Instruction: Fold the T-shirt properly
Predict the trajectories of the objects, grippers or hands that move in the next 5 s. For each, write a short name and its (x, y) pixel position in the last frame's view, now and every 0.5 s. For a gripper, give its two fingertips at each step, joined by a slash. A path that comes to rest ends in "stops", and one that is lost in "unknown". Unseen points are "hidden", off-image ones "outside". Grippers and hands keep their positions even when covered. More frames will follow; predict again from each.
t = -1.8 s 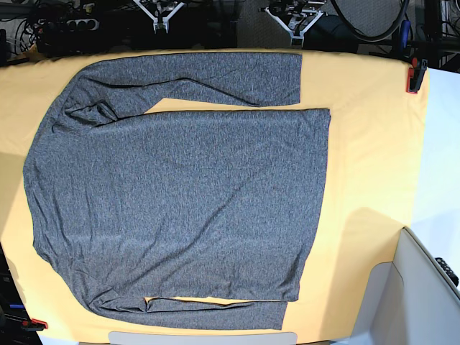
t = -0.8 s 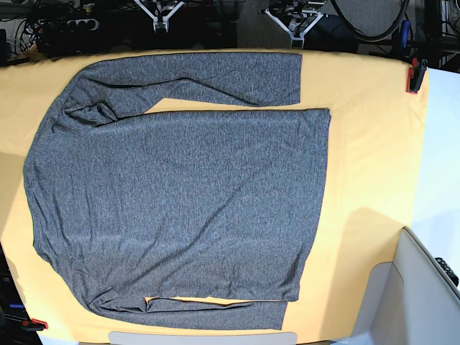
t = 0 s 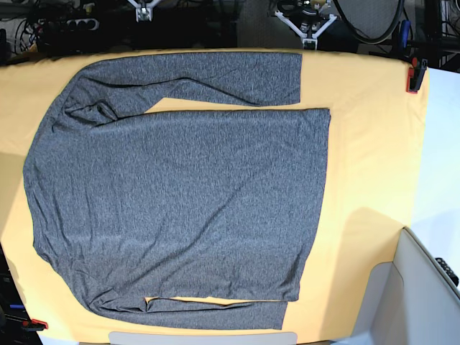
robot's left gripper: (299, 31)/(298, 31) (295, 25)/(294, 25) (306, 45)/(304, 44) (305, 48)/(295, 42) (307, 62)/(297, 55) (307, 61)/(296, 55) (308, 63)/(297, 56) (308, 65)/(297, 58) (307, 75)/(296, 69) (325, 81)/(316, 80) (289, 67)/(280, 66)
robot's right gripper: (153, 4)/(152, 4) (140, 3)/(140, 3) (122, 37)/(121, 37) (90, 71)/(77, 67) (63, 63)/(59, 53) (70, 72)/(62, 64) (74, 83)/(68, 73) (100, 89)/(93, 80) (102, 82)/(101, 80) stops

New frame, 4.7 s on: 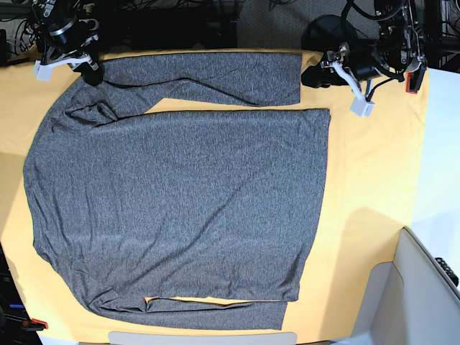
grey long-sleeved T-shirt: (175, 190) (175, 190) (175, 190) (174, 192) (173, 206) (172, 216) stops
robot's left gripper: (312, 73)/(304, 72) (282, 65)/(273, 63) (282, 62)/(281, 62) (288, 59)/(287, 58) (276, 110)/(276, 110) (282, 148)/(282, 148) (290, 145)/(288, 144) (317, 156)/(307, 157) (340, 141)/(329, 138) (338, 129)/(327, 125) (338, 128)/(327, 124)
robot's right gripper: (102, 81)/(101, 80) (102, 81)/(102, 80) (101, 79)/(101, 79) (100, 79)/(99, 79) (107, 139)/(106, 139) (109, 166)/(109, 166) (115, 166)/(115, 165) (124, 177)/(111, 166) (73, 154)/(67, 140) (47, 142)/(44, 125) (61, 157)/(58, 140)

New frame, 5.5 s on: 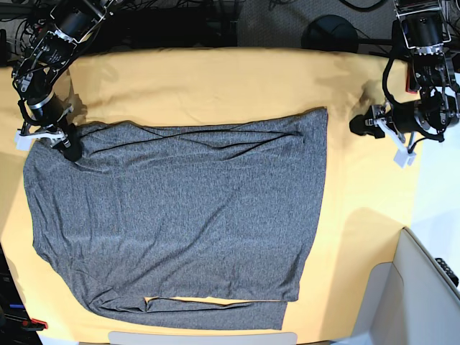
grey long-sleeved T-shirt: (173, 218) (173, 218) (173, 218) (172, 218) (172, 218) (175, 206) (176, 181) (173, 178) (170, 174) (170, 184) (170, 186)
robot's left gripper: (361, 124)/(351, 124) (336, 130)/(328, 133) (317, 132)/(308, 134) (311, 125)/(303, 127) (309, 122)/(308, 123) (323, 105)/(323, 105) (337, 81)/(336, 81) (334, 59)/(334, 59) (333, 89)/(333, 89) (326, 117)/(326, 117) (336, 131)/(336, 131)
robot's right gripper: (83, 155)/(80, 149) (84, 153)/(84, 152) (84, 153)/(84, 152) (84, 152)/(83, 151) (84, 149)/(84, 148) (79, 122)/(78, 121) (67, 95)/(67, 94) (61, 68)/(60, 68) (62, 102)/(61, 101) (92, 144)/(91, 143) (85, 145)/(84, 144)

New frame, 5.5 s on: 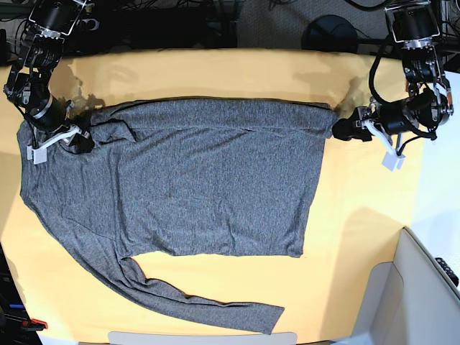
robot's left gripper: (344, 130)/(334, 131) (345, 118)/(336, 119) (344, 113)/(334, 114) (344, 114)/(334, 115) (344, 110)/(334, 111) (333, 104)/(324, 104) stops
robot's right gripper: (94, 145)/(87, 142) (78, 143)/(62, 138) (51, 134)/(33, 131) (50, 109)/(29, 108) (33, 77)/(19, 66) (22, 95)/(9, 85) (41, 113)/(33, 100) (46, 141)/(43, 128) (37, 128)/(37, 115) (22, 107)/(24, 92) (23, 122)/(26, 107)

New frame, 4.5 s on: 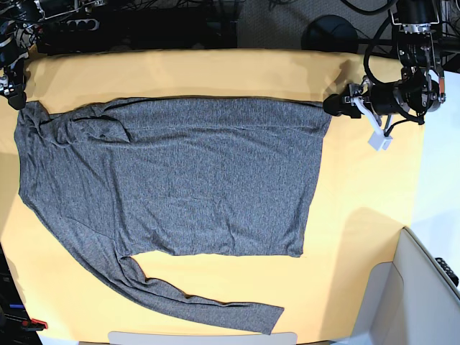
grey long-sleeved T-shirt: (170, 188) (170, 188) (170, 188) (170, 188) (170, 188) (170, 188) (170, 188) (175, 180) (181, 166) (179, 154) (179, 154)
robot's left gripper: (335, 106)/(325, 105) (335, 106)/(325, 105) (335, 101)/(325, 100) (335, 102)/(325, 102) (347, 126)/(338, 129) (326, 118)/(319, 122) (309, 112)/(306, 113) (320, 97)/(319, 97) (333, 81)/(332, 81) (332, 72)/(331, 72) (333, 70)/(326, 70)
robot's right gripper: (22, 107)/(24, 92) (23, 122)/(26, 107) (34, 141)/(36, 126) (37, 140)/(38, 134) (46, 135)/(46, 134) (47, 135)/(47, 134) (48, 134)/(48, 133) (53, 117)/(53, 115) (43, 83)/(42, 82) (34, 79)/(34, 78) (41, 82)/(39, 79)

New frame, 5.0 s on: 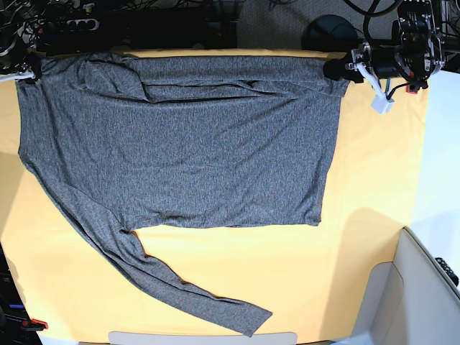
robot's left gripper: (333, 70)/(326, 70) (358, 78)/(350, 78) (382, 97)/(373, 97) (378, 171)/(370, 173) (362, 193)/(352, 196) (333, 203)/(324, 207) (318, 207)/(309, 210) (314, 207)/(305, 210) (310, 204)/(310, 205) stops
robot's right gripper: (41, 82)/(39, 79) (29, 86)/(18, 75) (2, 94)/outside (45, 208)/(31, 199) (92, 231)/(76, 226) (96, 229)/(79, 224) (102, 221)/(86, 216) (103, 218)/(87, 212) (89, 230)/(73, 224) (64, 219)/(49, 212) (63, 203)/(48, 197)

